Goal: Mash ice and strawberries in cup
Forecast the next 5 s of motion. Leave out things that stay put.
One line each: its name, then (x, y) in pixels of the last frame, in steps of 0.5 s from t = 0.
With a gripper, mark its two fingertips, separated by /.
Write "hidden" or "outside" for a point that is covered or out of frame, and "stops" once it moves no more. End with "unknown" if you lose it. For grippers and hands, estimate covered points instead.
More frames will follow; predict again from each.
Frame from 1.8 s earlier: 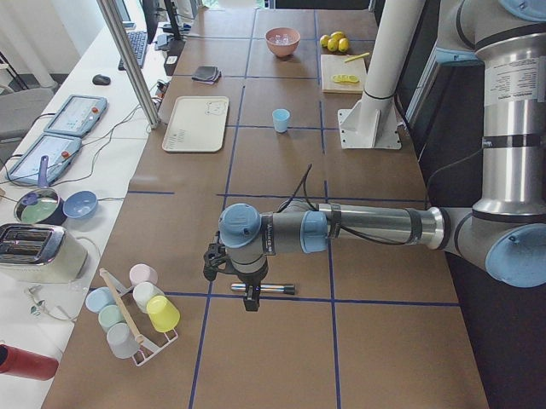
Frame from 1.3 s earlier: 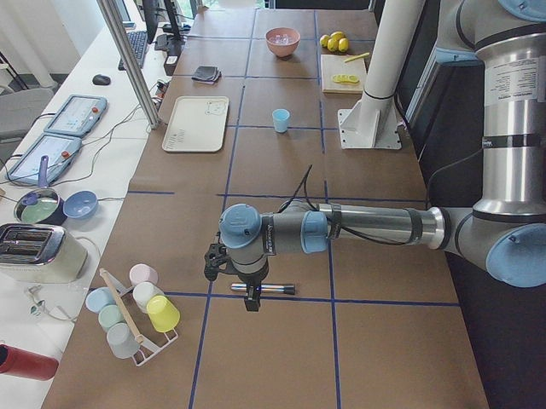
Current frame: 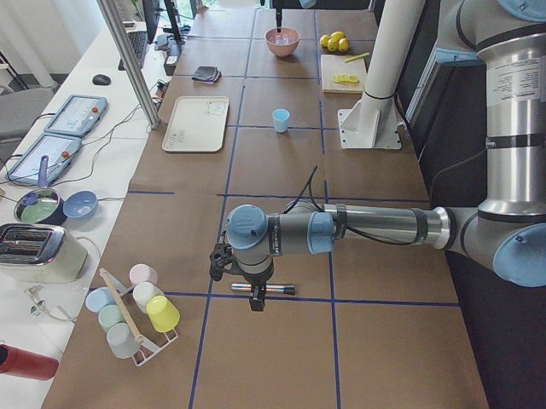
clear ice cube: (278, 41) (278, 41) (278, 41) (277, 40) (274, 37) (270, 33) (270, 58) (269, 83) (271, 101) (276, 110) hidden
robot's left gripper: (261, 304)/(265, 273) (261, 300)/(265, 269) (261, 299)/(265, 268) (261, 299)/(265, 267) (261, 297)/(265, 266) (260, 296)/(264, 265) (260, 296)/(264, 265) (260, 296)/(264, 264) (259, 294)/(263, 262) (259, 288)/(264, 257) (259, 286)/(264, 255)
robot's right gripper: (279, 34)/(279, 27) (276, 39)/(277, 32) (278, 42)/(278, 35) (279, 44)/(279, 39) (278, 43)/(278, 41) (271, 36)/(271, 34) (263, 46)/(263, 45) (266, 82)/(267, 81) (271, 107)/(272, 105) (276, 113)/(278, 111) (278, 114)/(281, 112)

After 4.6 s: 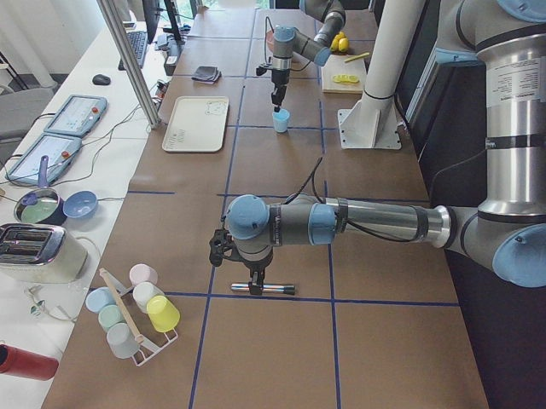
robot's left gripper: (259, 287)/(264, 256) (259, 285)/(264, 254) (260, 285)/(264, 254) (260, 285)/(264, 254) (260, 282)/(264, 252) (260, 280)/(264, 249) (260, 278)/(264, 247) (259, 276)/(264, 245) (259, 275)/(264, 245) stops
robot's right gripper: (277, 113)/(279, 112) (277, 114)/(281, 110) (280, 105)/(286, 99) (269, 81)/(276, 77) (270, 52)/(275, 47) (277, 40)/(284, 34) (281, 42)/(288, 35) (282, 43)/(289, 37) (283, 44)/(289, 38) stops

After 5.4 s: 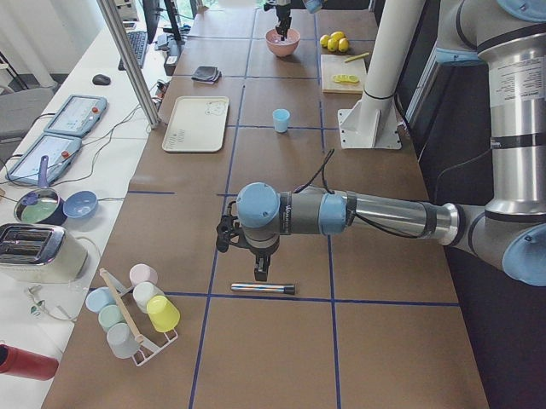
clear ice cube: (282, 39) (273, 56) (276, 82) (280, 108) hidden hidden hidden hidden hidden hidden hidden
robot's right gripper: (283, 43)/(285, 41) (272, 56)/(274, 55) (275, 89)/(278, 87) (279, 111)/(282, 109) (280, 113)/(285, 110) (276, 99)/(287, 94) (271, 64)/(281, 59) (276, 43)/(281, 36) (280, 37)/(282, 28) (281, 41)/(281, 32) (283, 42)/(283, 34)

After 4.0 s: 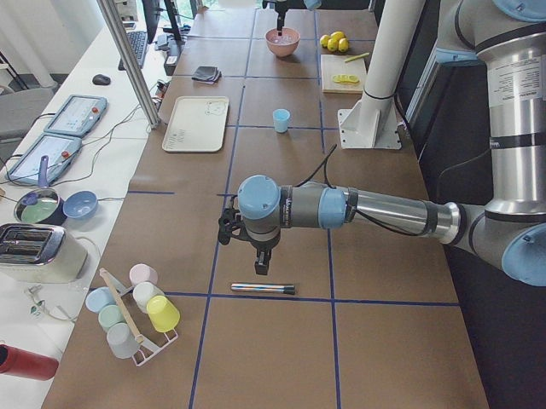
clear ice cube: (285, 39) (285, 39) (285, 39) (285, 39) (284, 35) (282, 38) (279, 58) (276, 79) hidden hidden hidden
robot's right gripper: (280, 37)/(282, 29) (281, 41)/(281, 32) (283, 42)/(284, 34) (286, 42)/(286, 36) (285, 41)/(285, 38) (280, 32)/(280, 30) (267, 40)/(268, 39) (272, 73)/(274, 73) (279, 101)/(281, 100) (280, 106)/(282, 105) (277, 109)/(283, 107)

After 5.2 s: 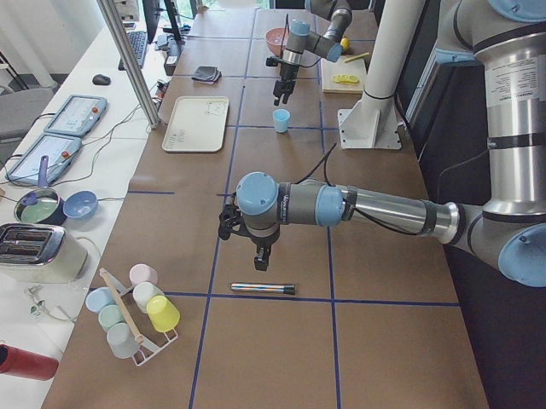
red strawberry: hidden hidden hidden (273, 228) (273, 228) (273, 228) (273, 228) (273, 228) (271, 219) (268, 208) hidden
robot's left gripper: (265, 263)/(271, 234) (263, 261)/(269, 235) (258, 239)/(269, 217) (267, 221)/(276, 203) (264, 230)/(271, 212) (263, 236)/(269, 218) (263, 237)/(270, 219) (265, 238)/(270, 221) (271, 232)/(274, 225) (269, 218)/(271, 211) (267, 146)/(268, 140)
robot's right gripper: (277, 107)/(284, 105) (268, 70)/(278, 70) (265, 32)/(273, 31) (267, 20)/(272, 17) (266, 18)/(269, 14) (265, 17)/(268, 14) stops

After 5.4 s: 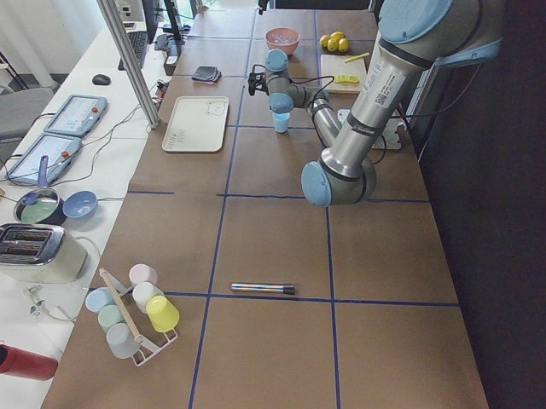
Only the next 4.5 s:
robot's left gripper: (273, 109)/(274, 103) (276, 109)/(276, 103) (276, 113)/(277, 107) (275, 115)/(275, 96) (254, 129)/(255, 109) (225, 180)/(229, 157) (220, 244)/(224, 220) (225, 288)/(231, 263) (230, 299)/(234, 274) (232, 300)/(236, 275)

